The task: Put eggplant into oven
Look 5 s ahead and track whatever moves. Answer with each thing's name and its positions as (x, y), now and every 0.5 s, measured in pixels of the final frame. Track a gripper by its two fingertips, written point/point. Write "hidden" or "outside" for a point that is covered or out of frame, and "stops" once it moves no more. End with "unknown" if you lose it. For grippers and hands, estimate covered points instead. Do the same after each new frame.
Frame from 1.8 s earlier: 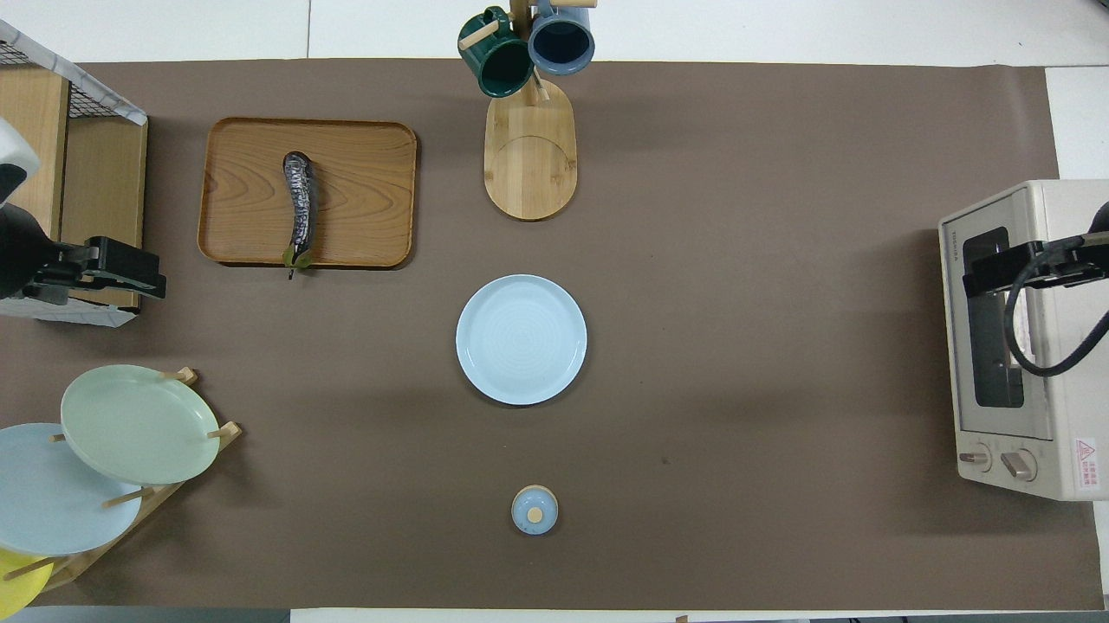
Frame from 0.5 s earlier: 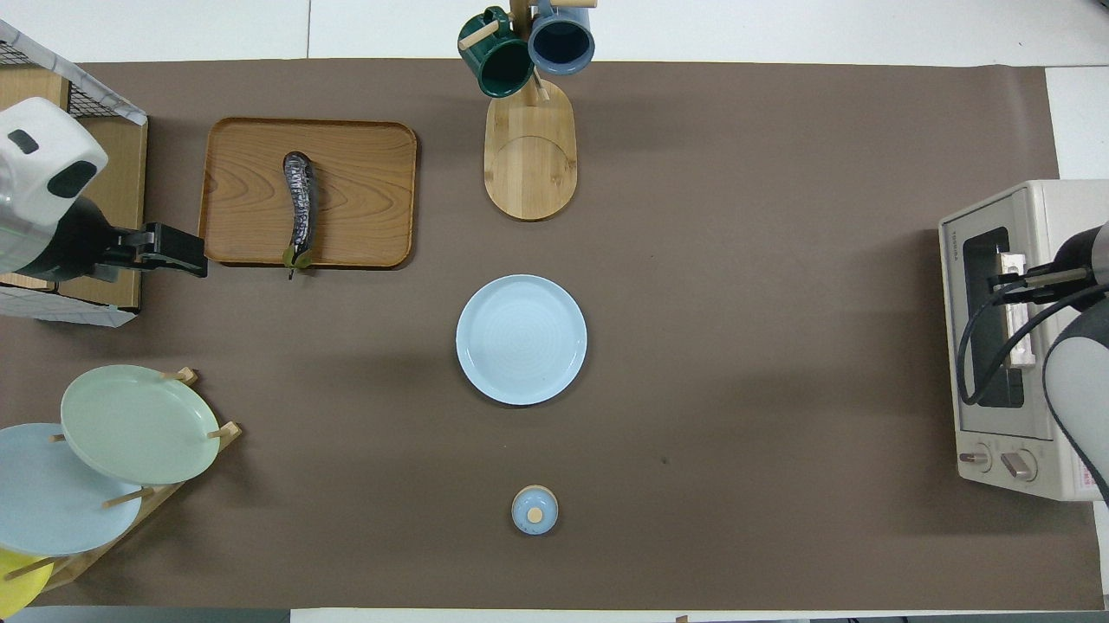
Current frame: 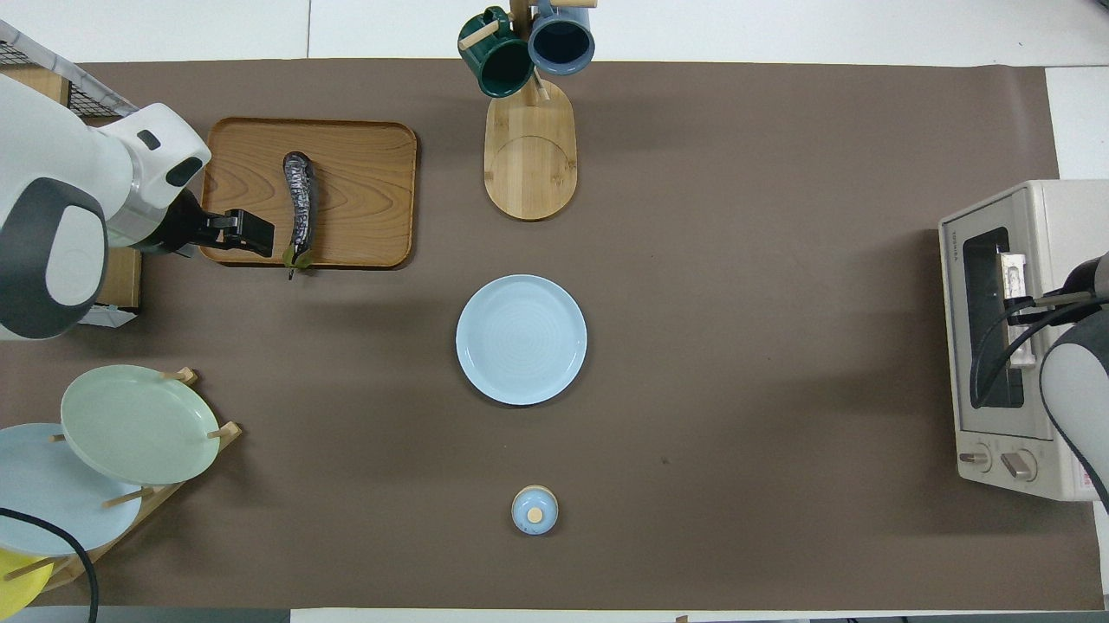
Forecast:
dark purple eggplant: (300, 209) (300, 209) (300, 209) (300, 209) (301, 209) (302, 205) (316, 211) (368, 246) (465, 309) (522, 352) (522, 353)
toaster oven door with glass window: (996, 317) (996, 317) (965, 318) (929, 321) (904, 324) stops
robot's left gripper: (263, 245)/(191, 245) (294, 244)/(229, 240) (317, 239)/(256, 235) (329, 235)/(274, 230) (319, 235)/(289, 232) (316, 228)/(300, 228) (318, 231)/(302, 233) (385, 269)/(367, 272) (513, 338)/(496, 339) (540, 377)/(524, 378) (548, 366)/(494, 369)
robot's right gripper: (1029, 316)/(1028, 316) (1023, 323)/(1022, 323) (999, 322)/(998, 322) (878, 314)/(877, 315) (834, 315)/(834, 315) (832, 317)/(831, 317) (797, 331)/(797, 332) (775, 313)/(772, 313) (780, 311)/(754, 317) stops

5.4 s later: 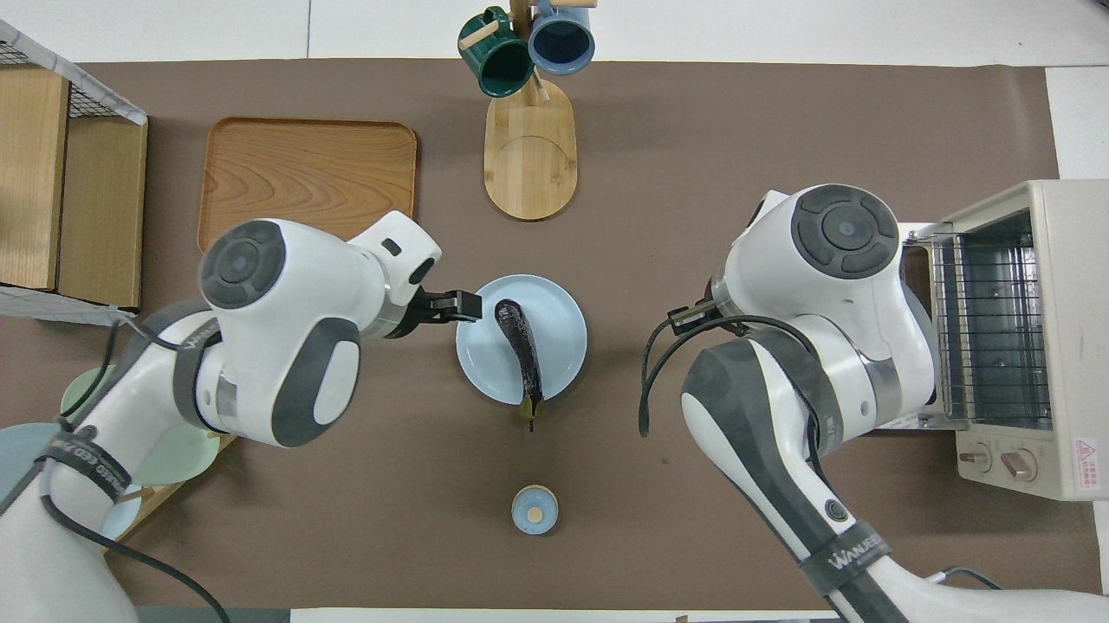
dark purple eggplant: (522, 353) (522, 353) (522, 353) (522, 353) (528, 350) (560, 331) (728, 307) (857, 329) hidden hidden hidden
light blue plate: (522, 339) (522, 339) (522, 339) (522, 339) (525, 336) (552, 318) (731, 298) (870, 326) (946, 323) (1010, 312) (1012, 310)
robot's left gripper: (470, 310)/(407, 316) (362, 276)/(302, 282) (272, 275)/(214, 279) (253, 268)/(193, 271) (215, 280)/(147, 281) (171, 300)/(90, 296) (160, 297)/(69, 296) (138, 301)/(42, 300) stops
robot's right gripper: (727, 312)/(691, 324) (573, 336)/(528, 349) (455, 339)/(425, 352) (466, 343)/(441, 356) (475, 354)/(453, 366) (492, 342)/(490, 342) (655, 305)/(654, 306) (782, 347)/(780, 348) (891, 322)/(889, 323) (956, 321)/(954, 322) (956, 329)/(944, 332)

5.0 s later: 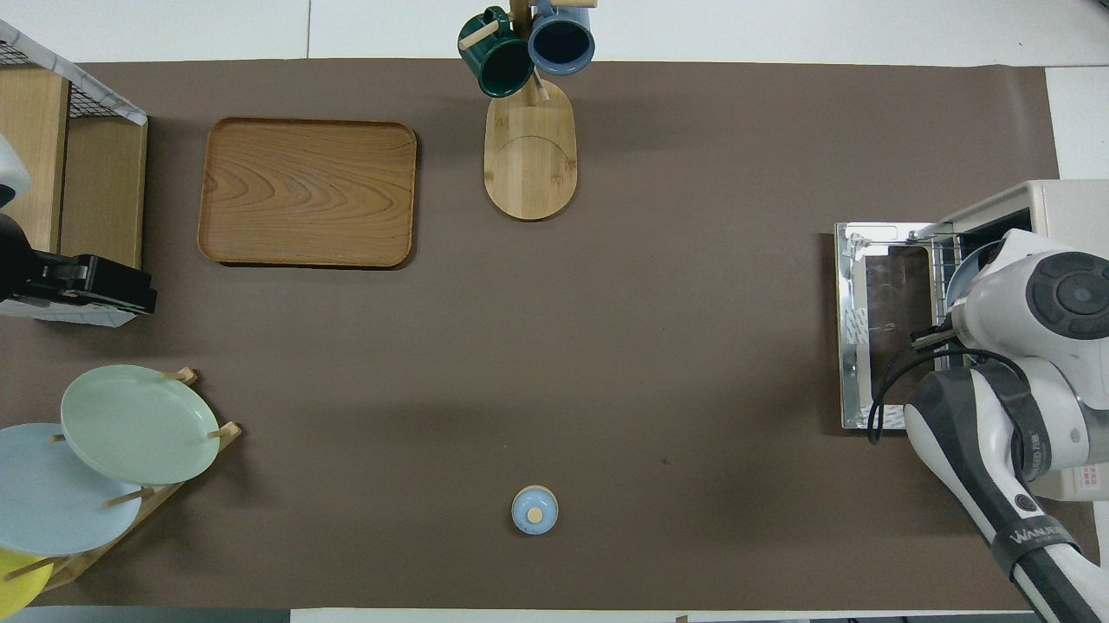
toaster oven door with glass window: (898, 325) (898, 325) (898, 325) (898, 325) (902, 324) (940, 320) (983, 317) (996, 317) stops
robot's left gripper: (143, 299)/(44, 294) (157, 303)/(59, 297) (157, 303)/(60, 297) (153, 303)/(55, 298) (153, 307)/(56, 302) (163, 304)/(67, 304) (163, 304)/(66, 304) stops
robot's right gripper: (955, 329)/(946, 332) (931, 313)/(906, 321) (820, 317)/(820, 317) (820, 320)/(819, 320) (834, 320)/(834, 320) (907, 310)/(906, 311) (988, 307)/(988, 307) (1028, 290)/(993, 305) (1055, 263)/(969, 284) (1043, 263)/(955, 285) (1062, 267)/(972, 286)

